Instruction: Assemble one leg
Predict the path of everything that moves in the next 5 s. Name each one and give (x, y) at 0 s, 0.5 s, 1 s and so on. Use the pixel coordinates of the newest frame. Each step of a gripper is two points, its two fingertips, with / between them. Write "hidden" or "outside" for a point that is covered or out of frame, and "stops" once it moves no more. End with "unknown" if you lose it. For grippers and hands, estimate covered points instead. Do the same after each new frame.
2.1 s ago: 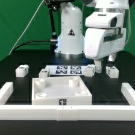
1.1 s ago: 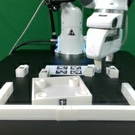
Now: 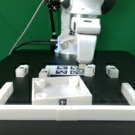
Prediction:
white square tabletop: (61, 91) (61, 91) (61, 91) (61, 91) (62, 91) (64, 92) (67, 92) (85, 93) (100, 95) (101, 95) (101, 95)
gripper: (81, 73)/(78, 67) (71, 74)/(67, 68) (66, 80)/(62, 73) (64, 85)/(60, 77) (63, 83)/(60, 78) (62, 81)/(61, 80) (66, 81)/(66, 81) (86, 82)/(86, 81) (99, 84)/(99, 84) (100, 85)/(99, 82) (102, 88)/(98, 80)

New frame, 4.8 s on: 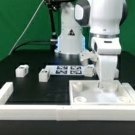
gripper: (101, 88)/(98, 81) (102, 88)/(98, 80) (103, 75)/(102, 69) (102, 70)/(103, 64) (98, 70)/(108, 65) (103, 69)/(118, 67) (108, 68)/(123, 66) (105, 69)/(121, 67) (103, 69)/(118, 67) (103, 72)/(118, 71) (107, 72)/(113, 71)

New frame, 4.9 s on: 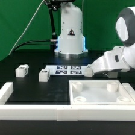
white table leg with tags: (111, 72) (111, 72) (113, 68) (114, 64) (116, 61) (117, 59) (119, 57) (119, 61) (118, 64) (119, 68) (122, 73)
gripper: (105, 72)/(115, 71) (107, 72)/(113, 71) (108, 65)/(114, 65) (109, 54)/(116, 54) (110, 60)/(118, 60) (113, 58)/(121, 58) (115, 57)/(124, 56) (113, 62)/(122, 61) (114, 63)/(123, 62) (113, 67)/(123, 66) (117, 74)/(127, 73)

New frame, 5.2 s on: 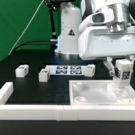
white table leg with tags: (123, 75) (124, 79) (126, 84) (126, 87) stops
gripper: (117, 74)/(126, 73) (118, 78)/(127, 77) (120, 83)/(130, 82) (119, 86)/(129, 85) (116, 87)/(132, 85) (114, 85)/(134, 83) (114, 78)/outside (118, 78)/outside (115, 82)/outside (120, 82)/(132, 79) (121, 81)/(131, 80)

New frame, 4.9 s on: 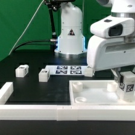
gripper: (121, 82)/(131, 80) (120, 80)/(132, 81) (121, 79)/(132, 82) (119, 79)/outside (115, 80)/outside (117, 84)/outside (121, 84)/outside (121, 83)/(132, 82) (120, 82)/(132, 84) (122, 81)/(131, 85) (122, 80)/(133, 85)

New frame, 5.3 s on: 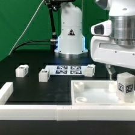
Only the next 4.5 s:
gripper: (116, 81)/outside (113, 84)/outside (115, 85)/outside (120, 84)/(131, 83) (119, 83)/(131, 84) (122, 82)/(130, 85) (123, 81)/(131, 87) (116, 81)/outside (113, 84)/outside (119, 84)/(134, 83)

